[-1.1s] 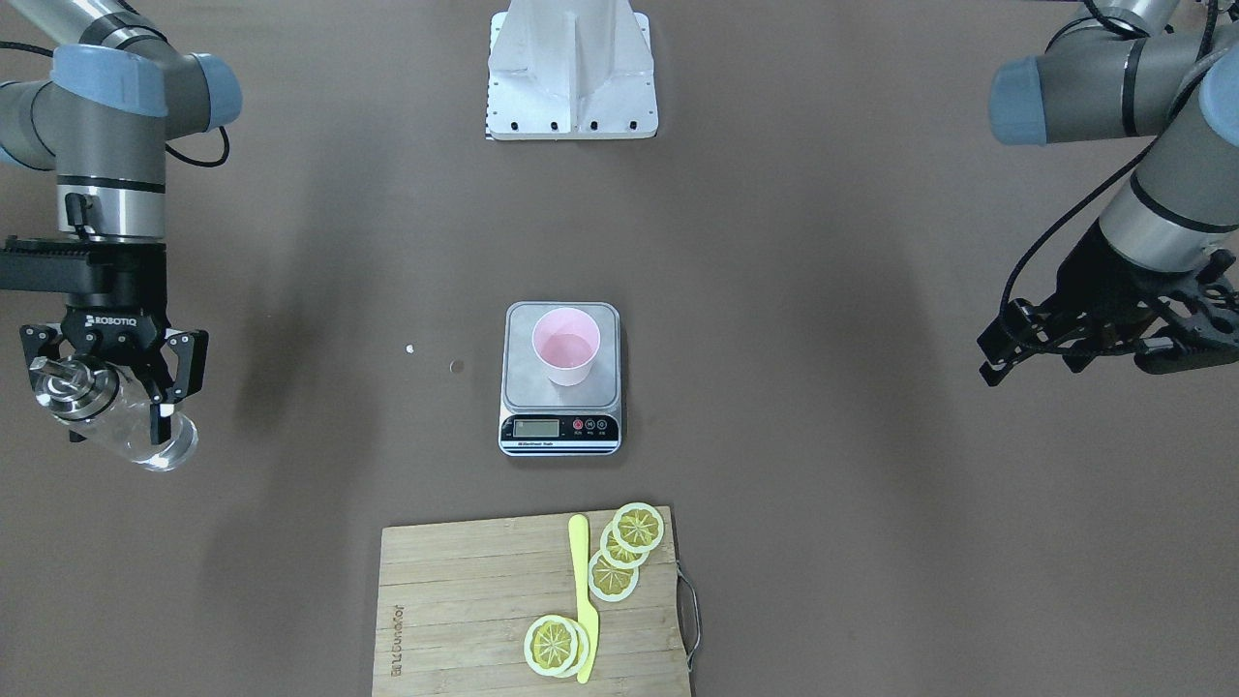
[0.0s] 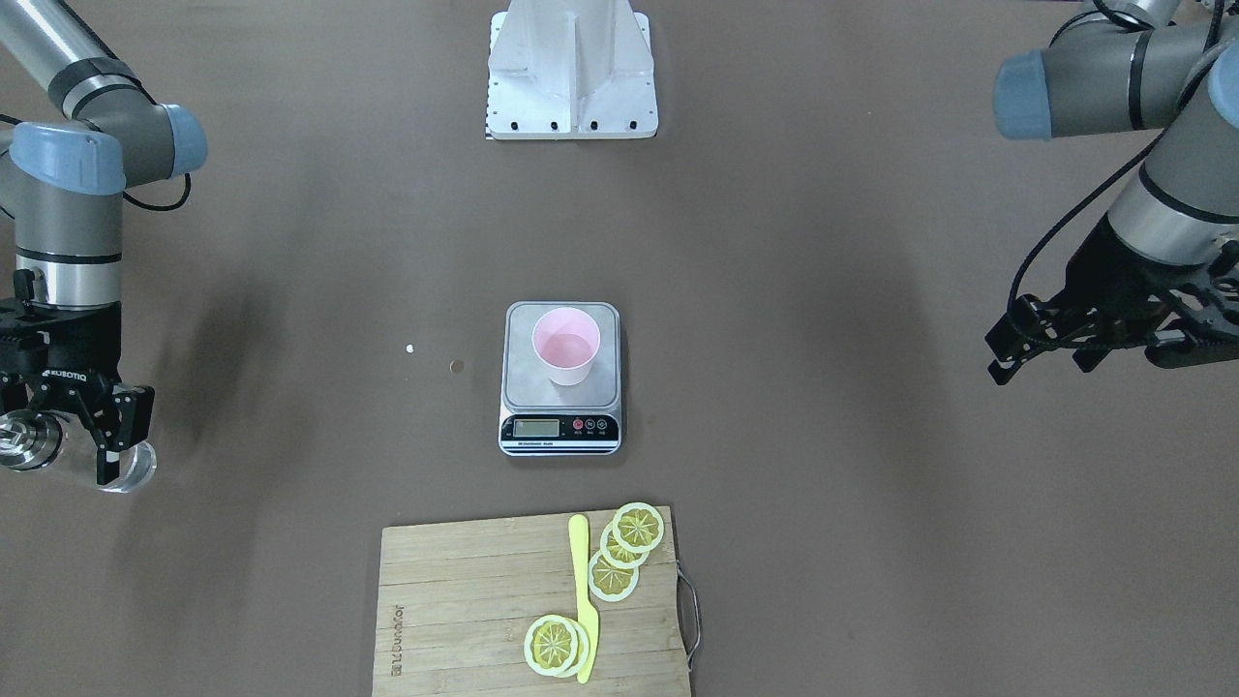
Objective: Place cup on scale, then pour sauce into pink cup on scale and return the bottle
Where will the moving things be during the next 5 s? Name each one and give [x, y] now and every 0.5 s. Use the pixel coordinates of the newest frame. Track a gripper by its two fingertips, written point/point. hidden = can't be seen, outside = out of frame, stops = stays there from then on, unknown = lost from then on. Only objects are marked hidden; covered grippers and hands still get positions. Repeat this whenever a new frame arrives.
robot's right gripper: [121, 480]/[63, 470] [112, 482]/[56, 469] [110, 482]/[55, 469] [113, 479]/[57, 466] [116, 473]/[60, 460] [123, 470]/[67, 458] [138, 455]/[61, 440] [133, 433]/[57, 418] [134, 379]/[59, 368] [108, 301]/[31, 295] outside

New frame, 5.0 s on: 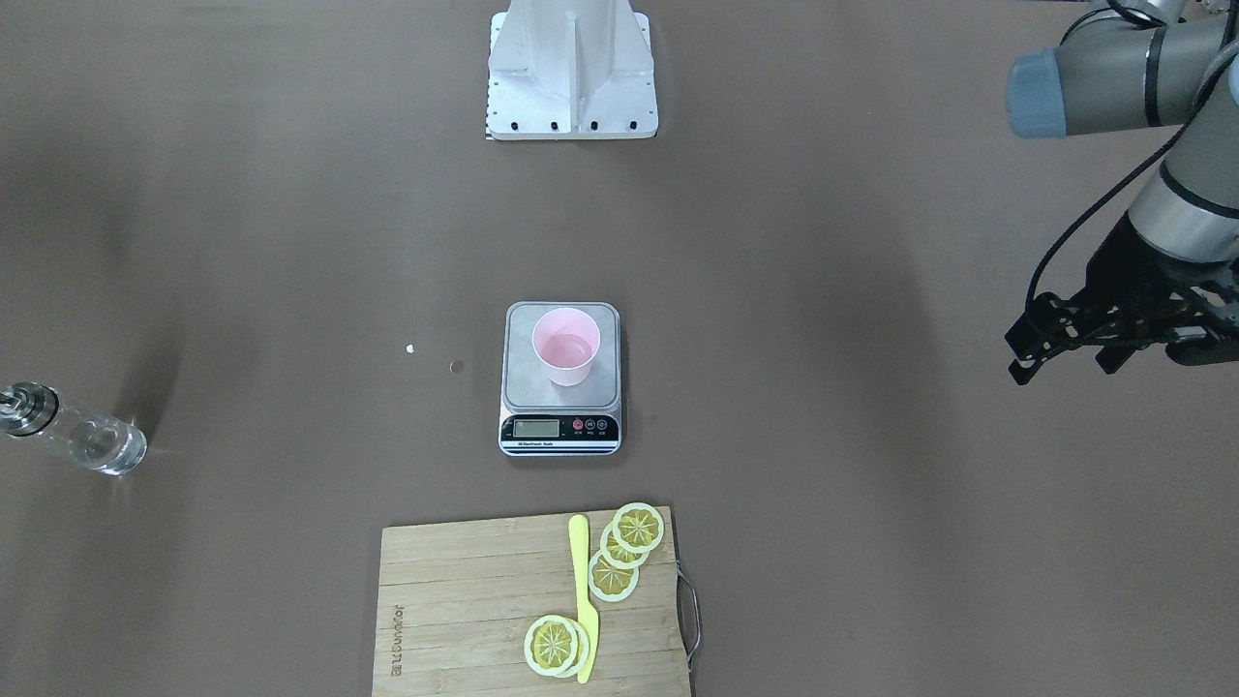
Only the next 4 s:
robot's left gripper: [1102, 367]/[1019, 376] [1222, 374]/[1130, 378] outside outside outside outside outside stops

